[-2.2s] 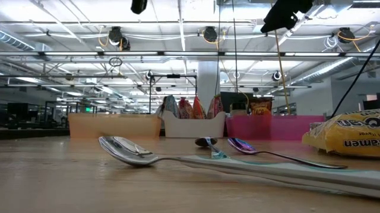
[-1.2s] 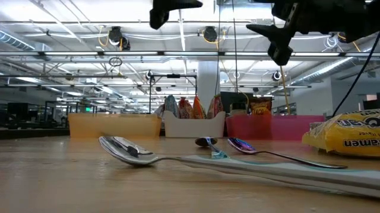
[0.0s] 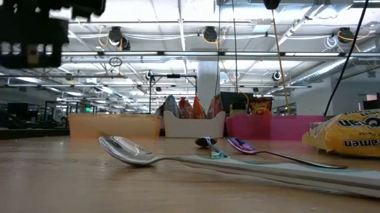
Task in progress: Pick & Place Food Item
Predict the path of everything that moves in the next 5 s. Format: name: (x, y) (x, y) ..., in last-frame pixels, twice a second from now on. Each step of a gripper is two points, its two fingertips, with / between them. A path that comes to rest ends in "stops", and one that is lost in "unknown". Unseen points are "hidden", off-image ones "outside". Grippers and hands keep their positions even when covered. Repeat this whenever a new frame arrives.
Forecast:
silver spoon with white handle: (245, 167) (245, 167) (245, 167) (247, 165) (250, 163) (218, 133) (161, 59) (134, 45) (128, 65) (133, 80) (129, 91)
robot's left gripper: (63, 46)/outside (75, 100)/(91, 70) (86, 140)/(105, 111) (117, 170)/(141, 138) (124, 165)/(128, 160) (120, 127)/(121, 126) (110, 53)/(110, 53) (101, 39)/(101, 38) (94, 56)/(94, 56) (110, 76)/(110, 76) (108, 94)/(109, 94)
robot's right gripper: outside outside outside outside outside outside outside outside outside outside/(211, 13) (210, 7)/(213, 23)

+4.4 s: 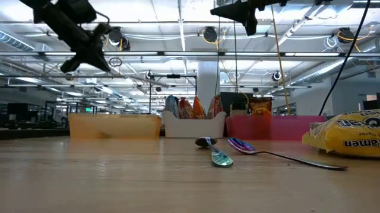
silver spoon with white handle: (134, 78) (130, 88) (125, 99) (122, 109) (121, 116) (120, 122) (119, 127) (118, 132) stops
robot's left gripper: (109, 70)/(110, 70) (110, 91)/(110, 90) (105, 98)/(106, 98) (104, 98)/(104, 98) (103, 109)/(103, 109) (104, 115)/(104, 115) (101, 118)/(103, 117) (101, 118)/(103, 117) (97, 119)/(107, 116) (103, 115)/(116, 108) (124, 57)/(128, 44)
robot's right gripper: outside/(211, 11) (211, 7)/(213, 22) (211, 12)/(211, 28) (210, 17)/(212, 32) (211, 20)/(213, 35) (212, 22)/(213, 36) stops

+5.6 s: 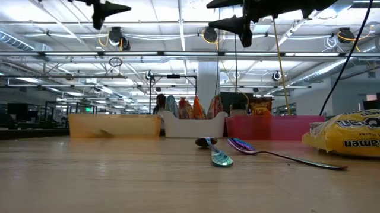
spice bottle with white cap: (336, 133) (336, 133) (336, 133) (336, 133) (336, 133) (336, 132) (337, 131) (333, 131) (313, 132) (299, 133) (289, 132)
robot's left gripper: (131, 8)/outside (158, 10)/outside (182, 7)/outside (201, 12)/outside (205, 16)/outside (202, 6)/outside (201, 11)/outside (201, 11)/outside (201, 14)/outside stops
robot's right gripper: (208, 9)/(210, 25) (208, 6)/(209, 23) (217, 25)/(219, 43) outside outside/(272, 1) (355, 26)/(347, 37) outside outside (357, 135)/(355, 138) (351, 149)/(352, 150) (327, 142)/(329, 146)

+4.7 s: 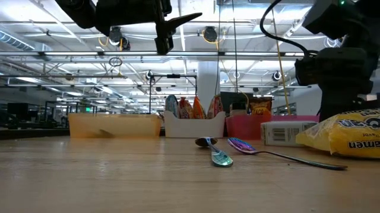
spice bottle with white cap: (294, 134) (285, 131) (276, 133) (270, 133) (269, 133) (269, 133) (268, 133) (268, 133) (269, 134) (269, 128) (265, 102)
robot's left gripper: (201, 15)/outside (201, 15)/outside (200, 17)/outside (197, 36)/(197, 10) (197, 38)/(197, 12) (195, 34)/(193, 7) (193, 30)/(190, 2) (191, 25)/outside (192, 26)/outside (192, 27)/outside (194, 29)/outside
robot's right gripper: (345, 150)/(347, 152) (322, 141)/(325, 146) (305, 135)/(312, 143) (277, 104)/(284, 124) (257, 86)/(267, 97) (251, 113)/(265, 115) (249, 120)/(267, 123) (255, 135)/(273, 136) (254, 135)/(271, 136) (275, 144)/(292, 143) (282, 141)/(291, 142)

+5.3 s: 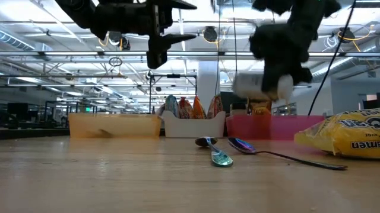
spice bottle with white cap: (262, 86) (248, 62) (244, 48) (256, 49) (255, 51) (255, 50) (257, 51) (260, 52) (260, 52) (253, 51) (246, 51)
robot's left gripper: (194, 37)/(194, 10) (195, 50)/(199, 28) (211, 45)/(216, 23) (232, 46)/(238, 23) (231, 50)/(237, 28) (231, 50)/(238, 24) (229, 49)/(234, 33) (226, 55)/(229, 43) (224, 61)/(233, 27) (228, 56)/(238, 19) (226, 60)/(237, 27)
robot's right gripper: (268, 101)/(276, 107) (245, 51)/(249, 64) (236, 50)/(239, 63) (253, 60)/(255, 71) (253, 60)/(255, 71) (254, 61)/(256, 71) (261, 66)/(262, 76) (261, 65)/(262, 75) (263, 59)/(263, 71) (256, 61)/(255, 70) (243, 61)/(243, 69)

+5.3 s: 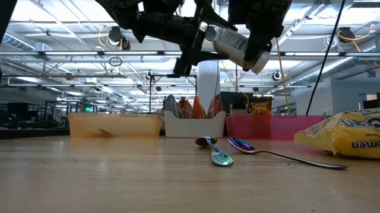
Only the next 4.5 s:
spice bottle with white cap: (241, 50) (240, 51) (240, 53) (239, 51) (242, 21) (242, 2) stops
robot's left gripper: (226, 58)/(235, 31) (224, 59)/(233, 35) (225, 58)/(232, 37) (224, 58)/(230, 37) (232, 14)/outside (231, 15)/outside (229, 7)/outside (229, 7)/outside (229, 8)/outside (229, 11)/outside
robot's right gripper: (247, 62)/(246, 70) (247, 62)/(246, 70) (242, 52)/(240, 67) (246, 27)/(244, 44) outside/(253, 11) outside/(243, 2) (242, 1)/(248, 8) outside/(247, 5) outside/(245, 0) outside

